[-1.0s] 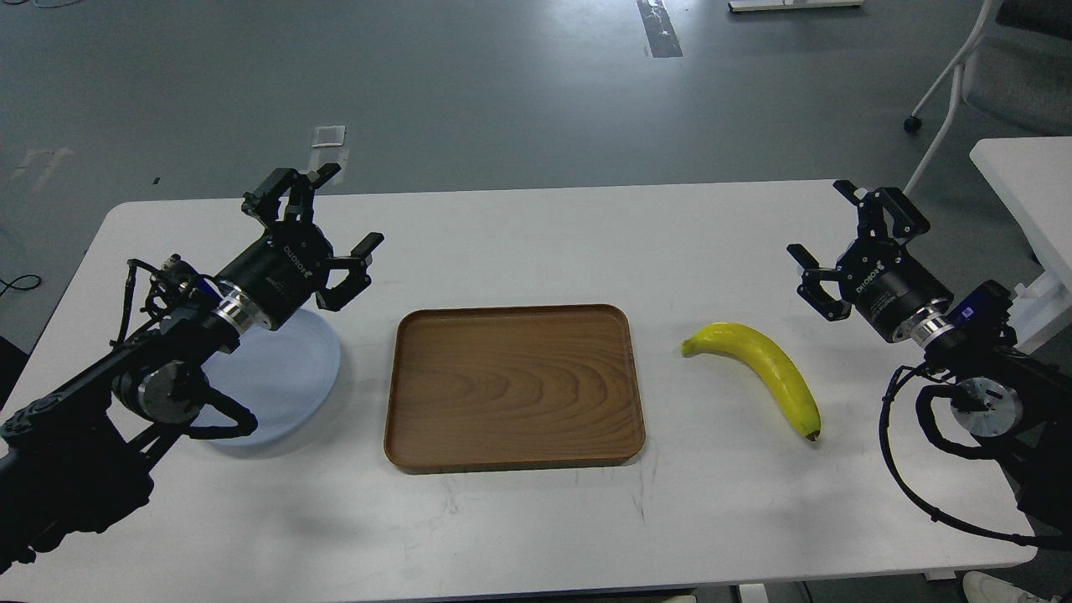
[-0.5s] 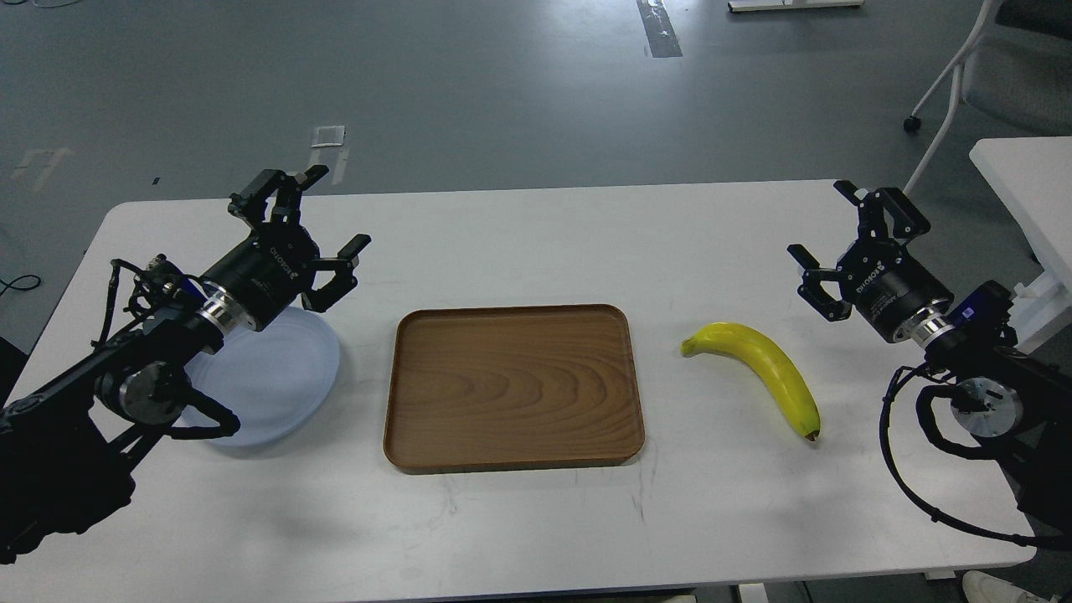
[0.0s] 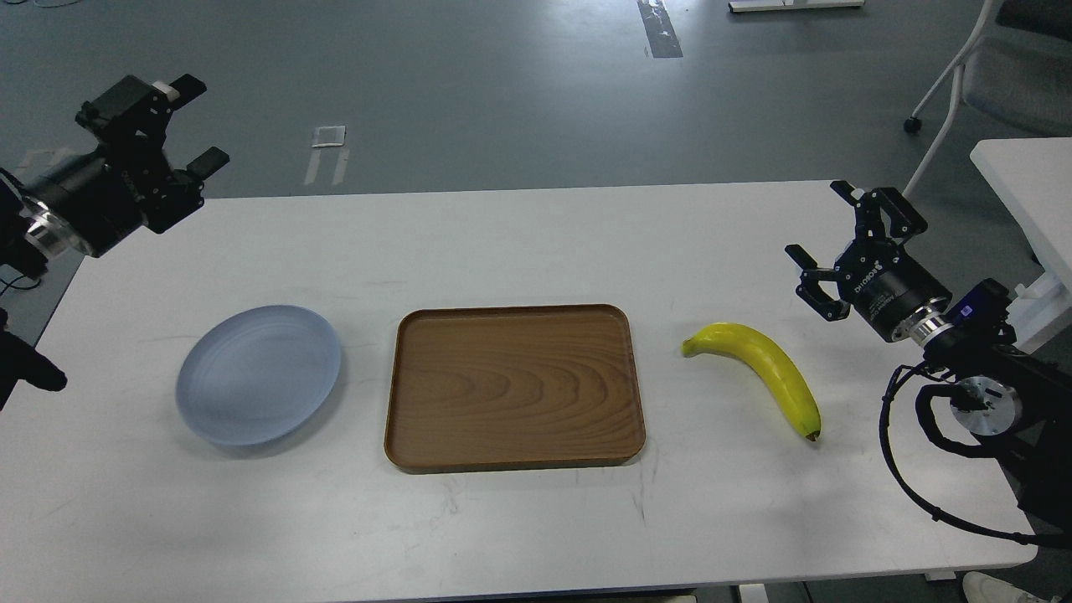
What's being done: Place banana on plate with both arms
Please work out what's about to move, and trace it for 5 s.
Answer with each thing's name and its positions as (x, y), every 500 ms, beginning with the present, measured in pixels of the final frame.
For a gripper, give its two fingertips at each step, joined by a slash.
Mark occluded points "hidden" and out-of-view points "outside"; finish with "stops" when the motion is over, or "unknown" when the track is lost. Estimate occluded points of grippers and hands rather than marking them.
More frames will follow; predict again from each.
light blue plate: (260, 375) (260, 375) (260, 375) (260, 375) (260, 375) (322, 302) (465, 325) (538, 366) (529, 377) stops
robot's left gripper: (191, 77)/(217, 144) (221, 276)/(167, 275) (207, 350)/(152, 345) (214, 368)/(181, 365) (198, 368)/(198, 368) (228, 276)/(228, 276) (436, 275)/(436, 275) (496, 307)/(496, 307) (491, 328)/(482, 323) (508, 308)/(463, 291) (394, 49)/(405, 120)
robot's right gripper: (842, 181)/(796, 240) (839, 180)/(794, 238) (839, 179)/(794, 238) (838, 181)/(793, 240) (835, 183)/(791, 242) (836, 181)/(792, 240) (839, 181)/(794, 240) (849, 179)/(805, 238) (849, 179)/(804, 238) (859, 180)/(814, 240) (814, 179)/(803, 239)

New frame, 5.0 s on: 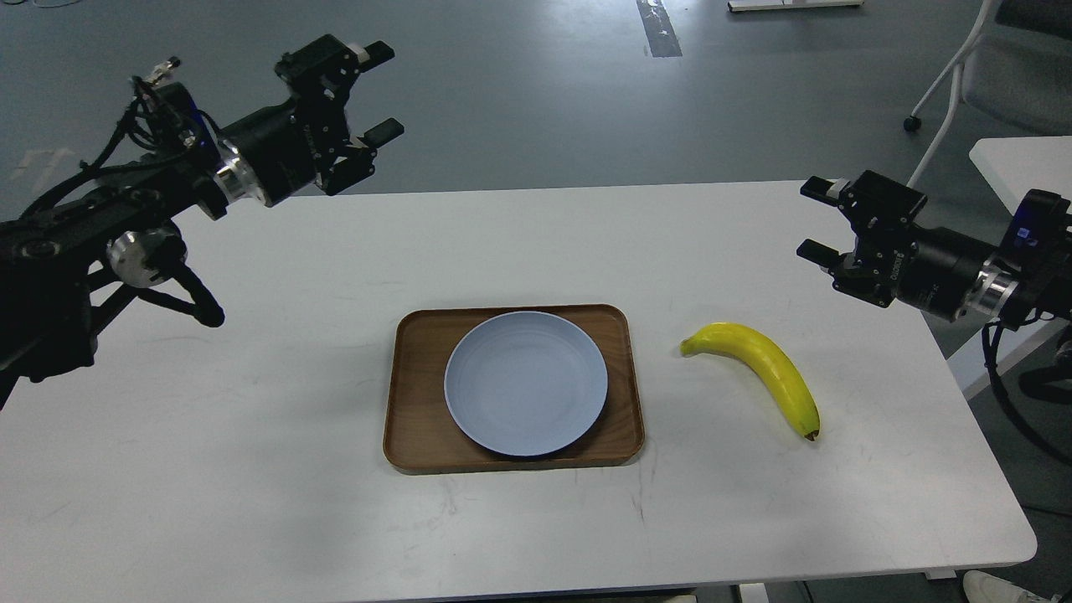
yellow banana: (762, 368) (762, 368) (762, 368) (762, 368) (755, 350) (698, 292) (587, 344) (548, 355) (536, 367) stops
robot's left gripper: (394, 49)/(405, 120) (263, 83)/(307, 152) (262, 83)/(305, 152) (259, 80)/(303, 149) (256, 76)/(301, 145) (253, 72)/(298, 141) (240, 62)/(288, 133) (240, 65)/(287, 135) (230, 64)/(278, 134) (233, 70)/(280, 140) (260, 120)/(306, 183)
robot's right gripper: (814, 179)/(803, 239) (755, 262)/(803, 262) (755, 333)/(805, 309) (740, 367)/(773, 348) (764, 348)/(766, 347) (675, 275)/(677, 273) (553, 343)/(557, 340) (541, 344)/(559, 333) (521, 347)/(568, 322) (595, 145)/(629, 183) (751, 135)/(720, 197)

